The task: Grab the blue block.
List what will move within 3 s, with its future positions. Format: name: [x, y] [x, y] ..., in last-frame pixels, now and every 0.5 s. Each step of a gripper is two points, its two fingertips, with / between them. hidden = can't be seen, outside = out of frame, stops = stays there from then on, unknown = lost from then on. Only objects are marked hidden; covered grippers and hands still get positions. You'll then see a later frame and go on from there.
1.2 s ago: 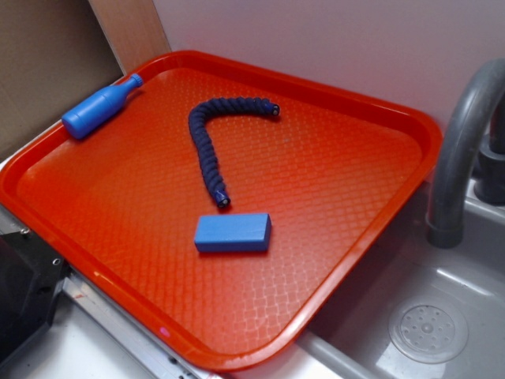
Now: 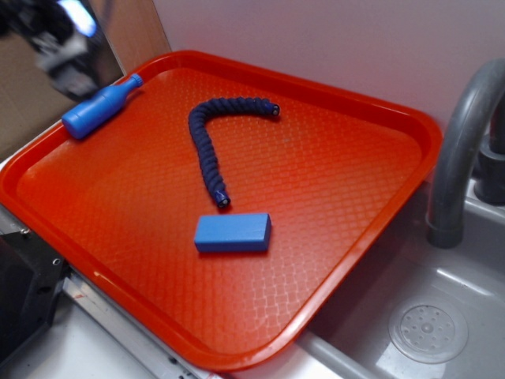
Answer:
blue rectangular block: [233, 232] [233, 232] [233, 232] [233, 232] [233, 232] [204, 210] [144, 94]
black robot gripper: [82, 94]/[96, 42] [179, 197]/[202, 137] [215, 266]/[248, 204] [229, 275]/[256, 218] [241, 271]/[262, 219] [200, 241]/[216, 192] [134, 111]/[143, 73]

